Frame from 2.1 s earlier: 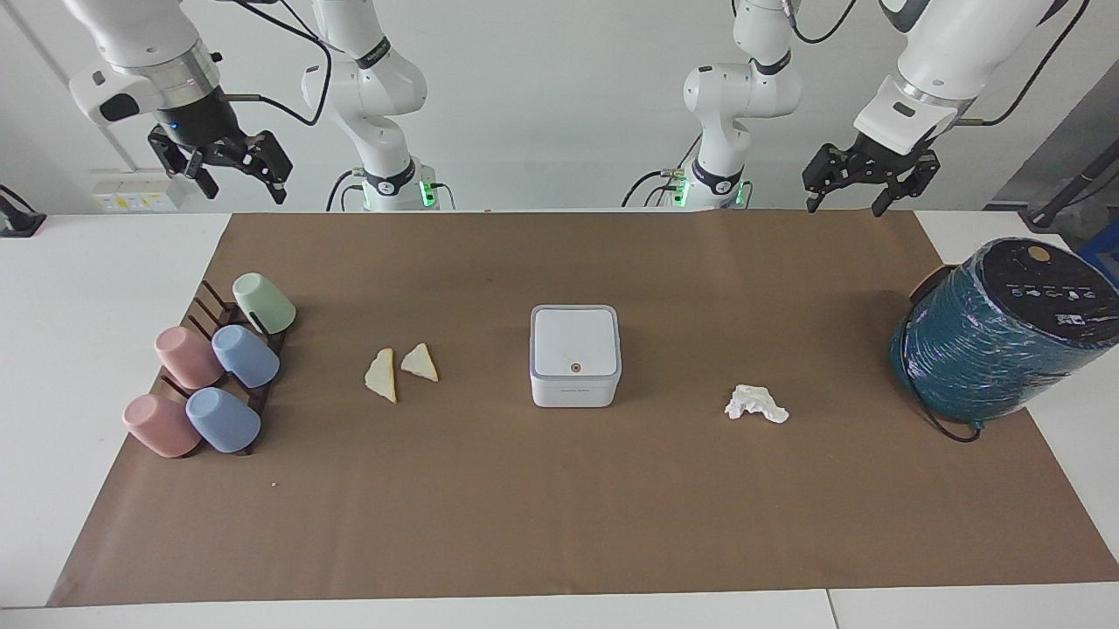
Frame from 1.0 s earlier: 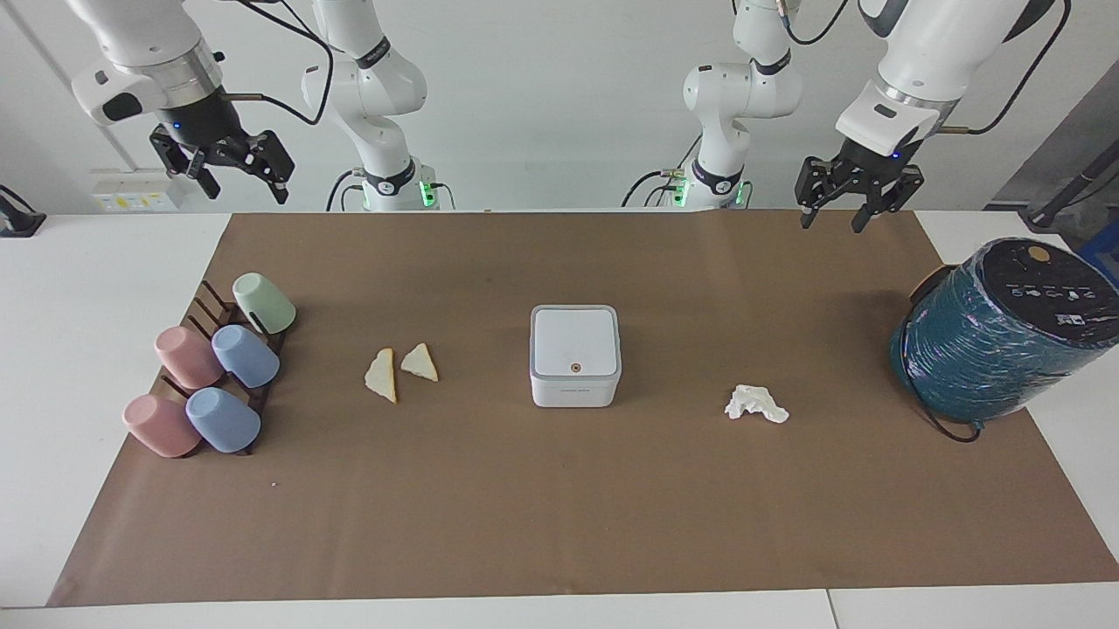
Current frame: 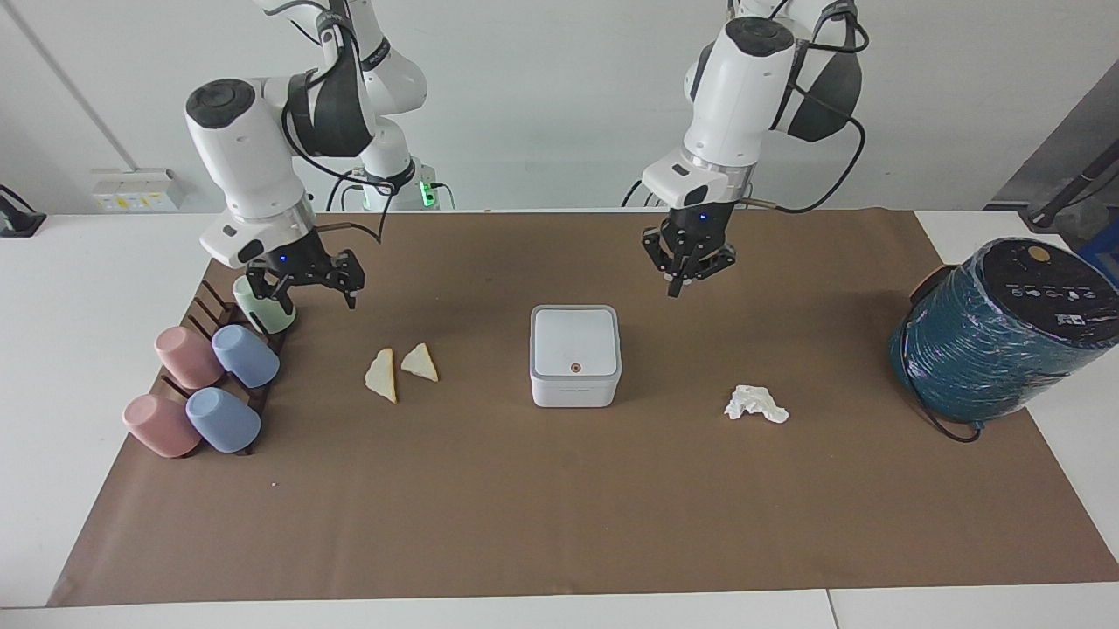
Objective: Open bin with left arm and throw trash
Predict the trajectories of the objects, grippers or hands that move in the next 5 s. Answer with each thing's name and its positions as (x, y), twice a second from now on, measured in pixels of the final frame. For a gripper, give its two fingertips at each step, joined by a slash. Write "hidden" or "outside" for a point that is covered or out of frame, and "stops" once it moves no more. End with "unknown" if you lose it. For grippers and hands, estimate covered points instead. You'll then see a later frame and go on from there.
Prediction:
larger bread piece: (383, 376) (383, 376) (383, 376) (383, 376) (384, 370) (387, 355) (435, 344) (525, 349) (575, 346) (583, 357) (583, 363)
robot's left gripper: (672, 294)/(673, 294) (608, 325)/(609, 325) (579, 349)/(580, 349) (576, 365)/(577, 365) (577, 365)/(578, 365) (614, 300)/(615, 300) (676, 309)/(677, 309) (703, 357)/(739, 355) (718, 386)/(768, 385) (728, 410)/(777, 414) (736, 412)/(764, 415)
robot's right gripper: (292, 310)/(350, 305) (334, 393)/(387, 381) (356, 402)/(405, 386) (375, 399)/(397, 391) (378, 398)/(389, 395) (373, 377)/(380, 376) (413, 360)/(420, 360) (517, 364)/(524, 364) (557, 363)/(563, 362) (551, 356)/(576, 356) (535, 348)/(585, 349)

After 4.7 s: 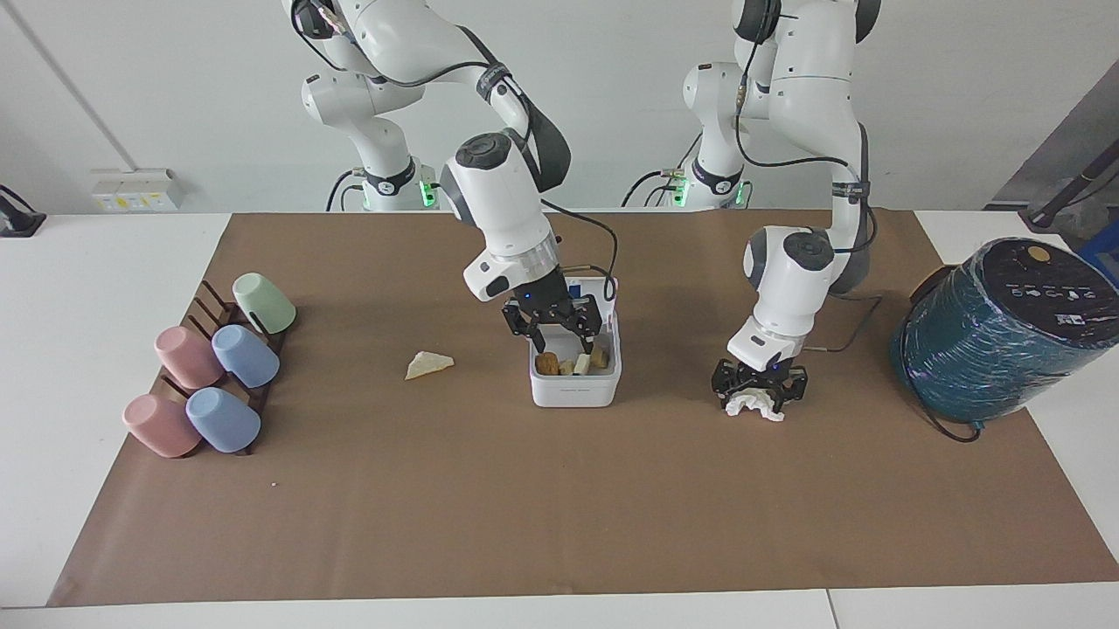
smaller bread piece: (427, 363) (427, 363) (427, 363) (427, 363) (427, 363) (427, 363) (428, 373) (427, 357) (504, 345) (570, 347) (590, 356)
crumpled white tissue: (754, 404) (752, 404) (713, 383) (665, 361) (598, 340) (570, 355) (558, 356) stops
robot's left gripper: (726, 408)/(774, 413) (745, 412)/(756, 413) (752, 393)/(757, 394) (659, 364)/(663, 365) (583, 340)/(596, 341) (561, 330)/(612, 334) (654, 320)/(707, 320) (802, 294)/(859, 297) (846, 242)/(909, 243) (860, 214)/(926, 215) (850, 204)/(914, 205)
robot's right gripper: (545, 351)/(587, 351) (500, 350)/(550, 355) (397, 350)/(443, 364) (388, 345)/(429, 360) (389, 353)/(428, 368) (407, 362)/(434, 373) (429, 370)/(434, 371) (426, 354)/(430, 355) (504, 335)/(508, 336) (578, 342)/(581, 344) (576, 331)/(597, 341)

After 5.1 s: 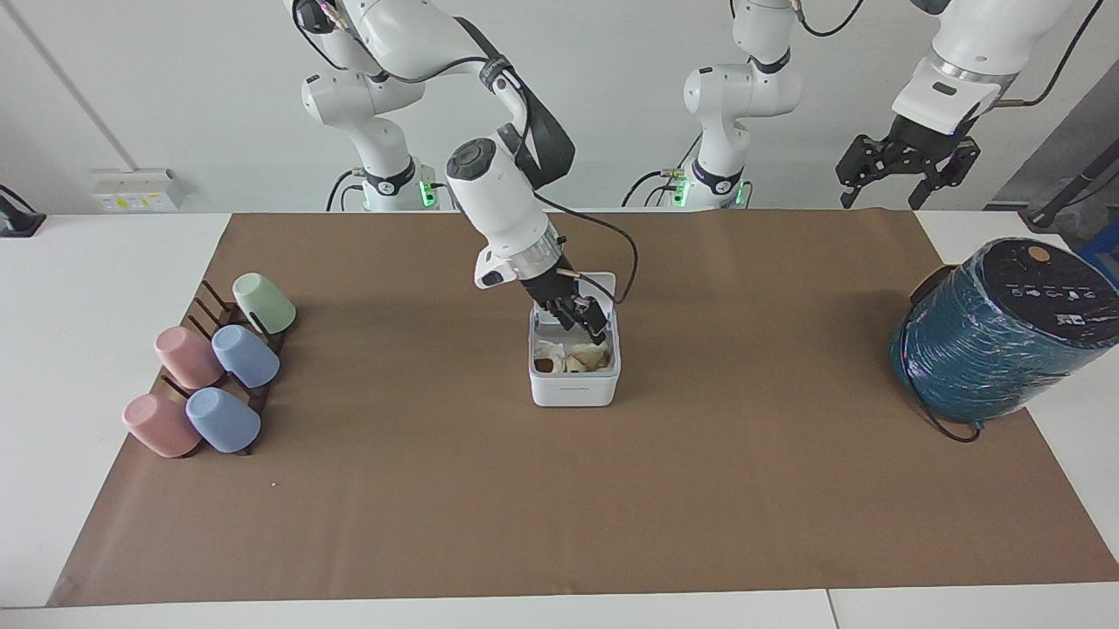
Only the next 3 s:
robot's right gripper: (573, 329)/(598, 341) (537, 342)/(575, 356) (437, 364)/(491, 371) (322, 298)/(381, 307) (241, 221)/(303, 228) (227, 201)/(291, 205) (231, 201)/(295, 205)

